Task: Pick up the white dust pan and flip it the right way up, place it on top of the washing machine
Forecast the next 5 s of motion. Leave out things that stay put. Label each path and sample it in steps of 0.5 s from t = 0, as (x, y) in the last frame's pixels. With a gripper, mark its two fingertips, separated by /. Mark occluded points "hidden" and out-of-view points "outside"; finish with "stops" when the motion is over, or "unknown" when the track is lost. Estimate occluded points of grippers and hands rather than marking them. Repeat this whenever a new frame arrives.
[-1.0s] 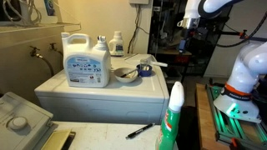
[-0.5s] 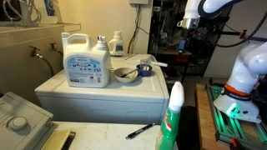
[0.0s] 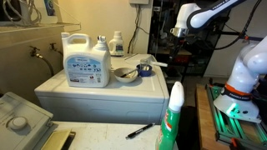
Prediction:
white dust pan: (143, 60) (143, 60) (143, 60) (145, 58) (155, 51) (154, 43) (148, 35) (142, 35) (146, 37) (146, 43) (145, 45)
gripper: (174, 58)/(170, 61) (167, 63)/(163, 66) (164, 65)/(162, 67) (166, 61)/(164, 62) (177, 45)/(176, 48) (172, 31)/(172, 34) (158, 21)/(159, 25) (151, 19)/(153, 24) (158, 17)/(161, 20) (157, 24)/(161, 26) (152, 29)/(155, 32)

